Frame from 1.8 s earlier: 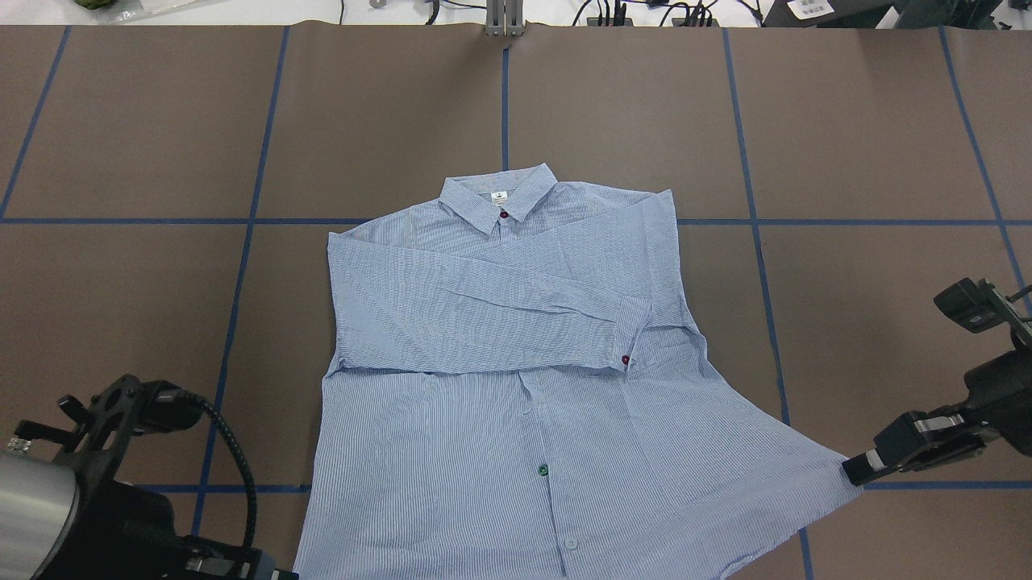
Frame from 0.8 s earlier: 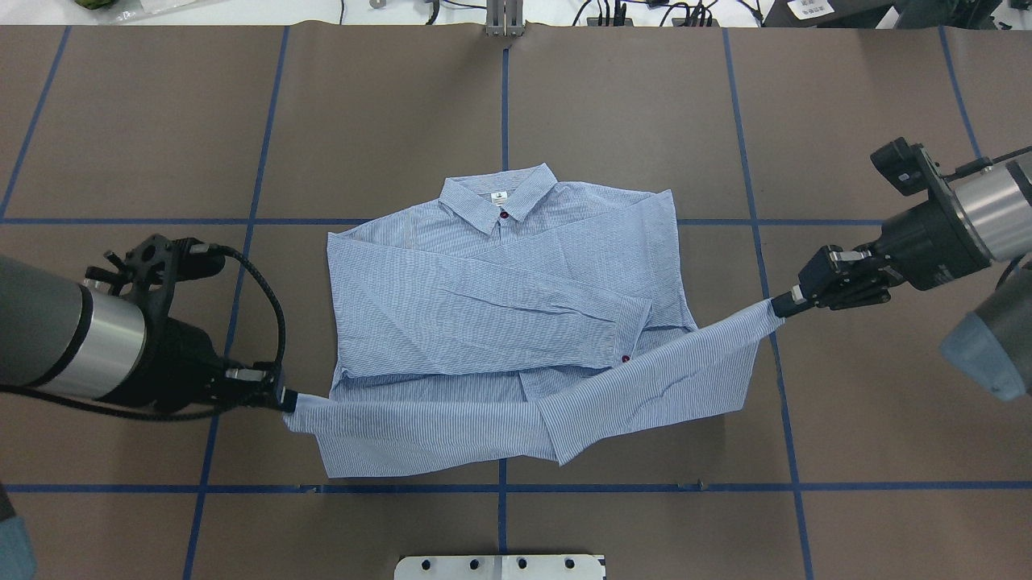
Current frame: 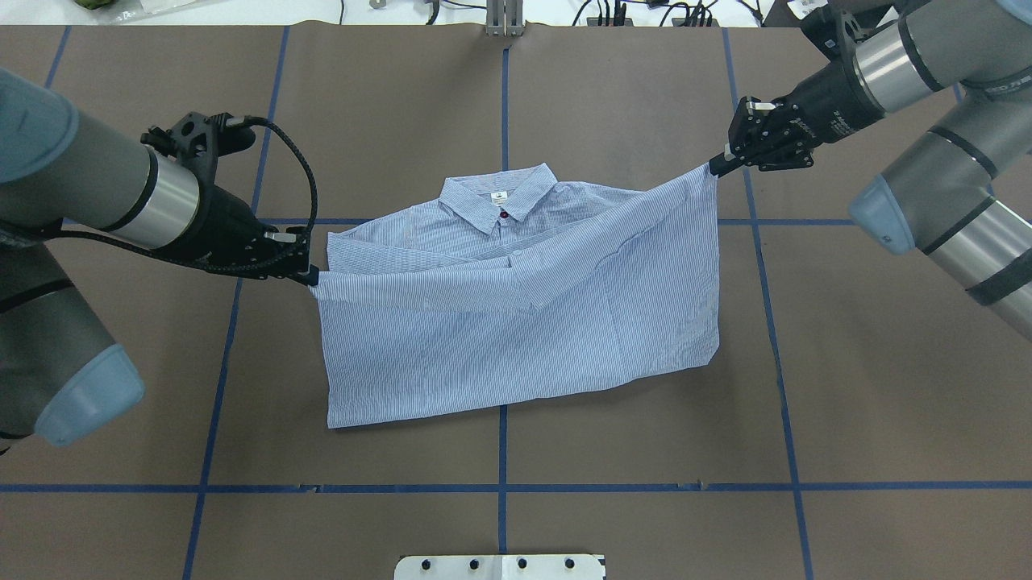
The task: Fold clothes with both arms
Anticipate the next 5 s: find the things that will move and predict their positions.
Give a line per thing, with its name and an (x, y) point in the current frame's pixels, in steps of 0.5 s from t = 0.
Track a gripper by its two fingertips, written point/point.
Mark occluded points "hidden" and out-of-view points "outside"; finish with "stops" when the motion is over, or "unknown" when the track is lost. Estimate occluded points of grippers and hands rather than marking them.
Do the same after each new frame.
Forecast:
robot's left gripper: (313, 278)/(314, 278) (299, 223)/(299, 223) (314, 211)/(315, 211) (311, 214)/(312, 214) (311, 215)/(311, 215) (294, 214)/(325, 211) (282, 210)/(334, 204) stops
robot's right gripper: (713, 173)/(713, 173) (704, 154)/(704, 154) (703, 156)/(703, 156) (682, 160)/(682, 160) (675, 168)/(676, 168) (663, 161)/(696, 178) (666, 184)/(712, 206) (685, 271)/(732, 289) (682, 307)/(730, 322) (672, 320)/(714, 332) (681, 327)/(697, 331)

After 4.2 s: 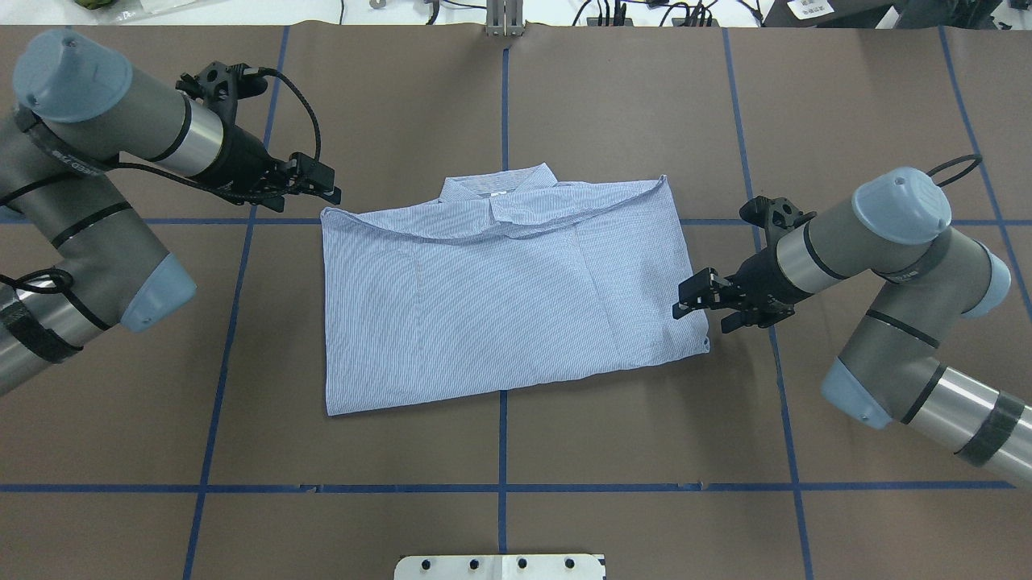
light blue striped shirt: (510, 293) (511, 293) (513, 293) (535, 321) (578, 380) (622, 438) stops
robot's left gripper: (286, 205)/(338, 199) (285, 206)/(336, 200) (284, 206)/(336, 200) (286, 205)/(337, 199) (290, 203)/(342, 195) (290, 203)/(342, 195) (296, 206)/(348, 198) (337, 285)/(391, 266) (390, 396)/(442, 369) (395, 451)/(444, 422) (393, 449)/(439, 422)
robot's right gripper: (675, 313)/(723, 327) (674, 324)/(706, 333) (690, 330)/(691, 330) (725, 382)/(725, 382) (767, 489)/(768, 489) outside outside (696, 447)/(744, 451) (697, 374)/(743, 384) (696, 366)/(742, 377) (697, 364)/(743, 375)

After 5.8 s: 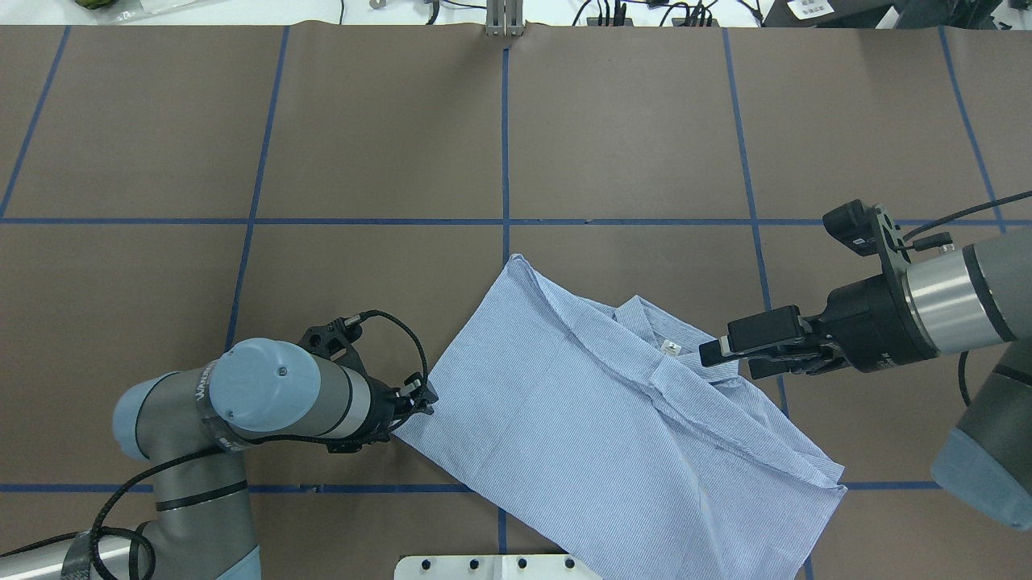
light blue striped shirt: (624, 441) (624, 441) (618, 436) (590, 403) (542, 343) (520, 299) (514, 284) stops
robot's left gripper: (389, 432)/(428, 408) (407, 426)/(416, 420) (415, 415)/(416, 414) (402, 310)/(403, 309) (406, 194)/(407, 193) (433, 127)/(433, 127) (439, 105)/(441, 103) (397, 102)/(439, 80) (344, 138)/(396, 115) (319, 190)/(378, 168) (330, 232)/(390, 210)
robot's right gripper: (700, 358)/(746, 370) (703, 354)/(749, 367) (708, 345)/(754, 358) (723, 314)/(768, 331) (737, 294)/(781, 313) (747, 284)/(792, 305) (751, 276)/(795, 298) (717, 246)/(766, 271) (645, 243)/(705, 261) (585, 242)/(646, 251) (558, 253)/(615, 257)

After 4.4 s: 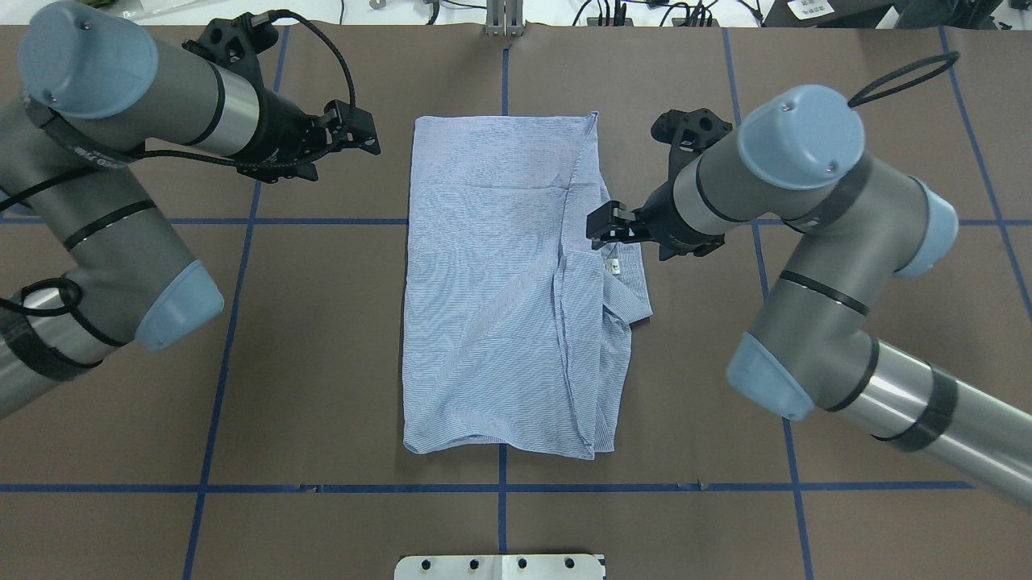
robot's left gripper: (319, 173)/(376, 150) (328, 227)/(388, 205) (335, 241)/(395, 219) (336, 244)/(396, 223) (340, 251)/(400, 230) (347, 261)/(407, 240) (355, 269)/(415, 249) (358, 271)/(418, 251) (368, 291)/(428, 269) (398, 380)/(455, 351) (387, 418)/(440, 385)
robot's right gripper: (597, 244)/(658, 254) (566, 249)/(624, 254) (551, 265)/(608, 268) (553, 282)/(609, 284) (558, 291)/(615, 292) (580, 292)/(638, 290) (609, 297)/(667, 294) (655, 283)/(714, 277) (655, 272)/(717, 266) (639, 293)/(705, 292) (615, 315)/(684, 320)

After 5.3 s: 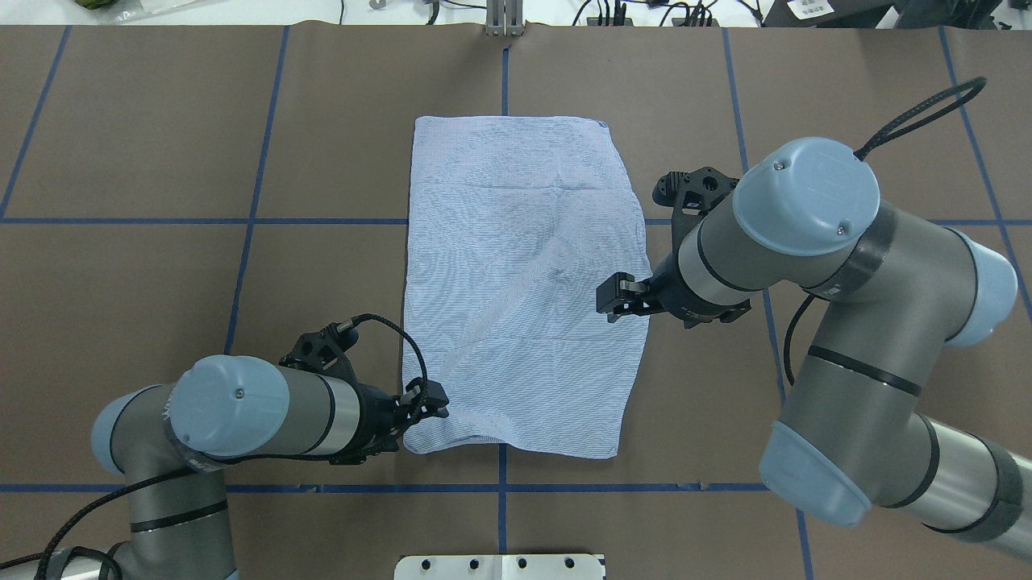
robot's left gripper: (396, 440)/(444, 409) (407, 449)/(441, 427) (407, 447)/(441, 425) (408, 443)/(440, 422) (407, 439)/(438, 419) (423, 431)/(430, 426) stops
robot's right gripper: (613, 316)/(682, 321) (611, 317)/(681, 322) (611, 317)/(680, 322) (613, 317)/(683, 322) (614, 317)/(683, 323) (614, 317)/(684, 323) (609, 327)/(678, 332) (589, 362)/(656, 371) (565, 401)/(627, 427) (577, 417)/(634, 450) (569, 413)/(624, 445)

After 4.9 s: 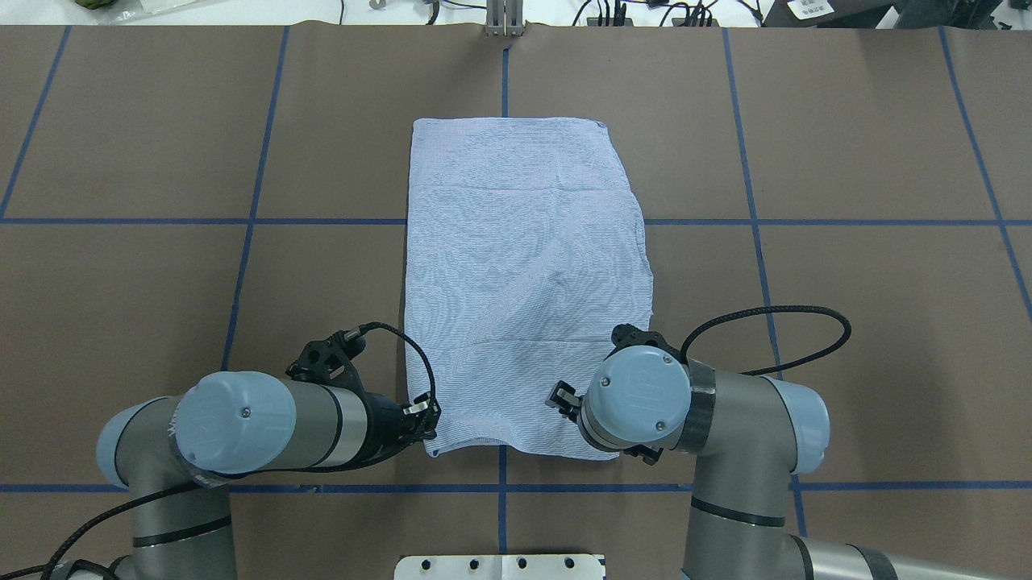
light blue striped shirt: (519, 287) (519, 287) (519, 287) (519, 287) (519, 287) (519, 287) (519, 288) (519, 290) (519, 291) (516, 332) (521, 380)
robot's left gripper: (430, 431)/(431, 430) (430, 431)/(431, 430) (431, 430)/(431, 429) (431, 429)/(432, 429) (430, 428)/(431, 428) (430, 428)/(431, 428) (430, 428)/(431, 428) (432, 427)/(432, 427) (435, 428)/(436, 427) (431, 454)/(432, 454) (427, 504)/(428, 504)
robot's right gripper: (571, 413)/(626, 446) (567, 419)/(622, 451) (569, 430)/(624, 461) (576, 432)/(632, 463) (578, 434)/(627, 461) (579, 432)/(625, 457) (592, 430)/(606, 438) (594, 425)/(596, 426) (594, 416)/(596, 417) (598, 445)/(600, 446) (599, 500)/(602, 501)

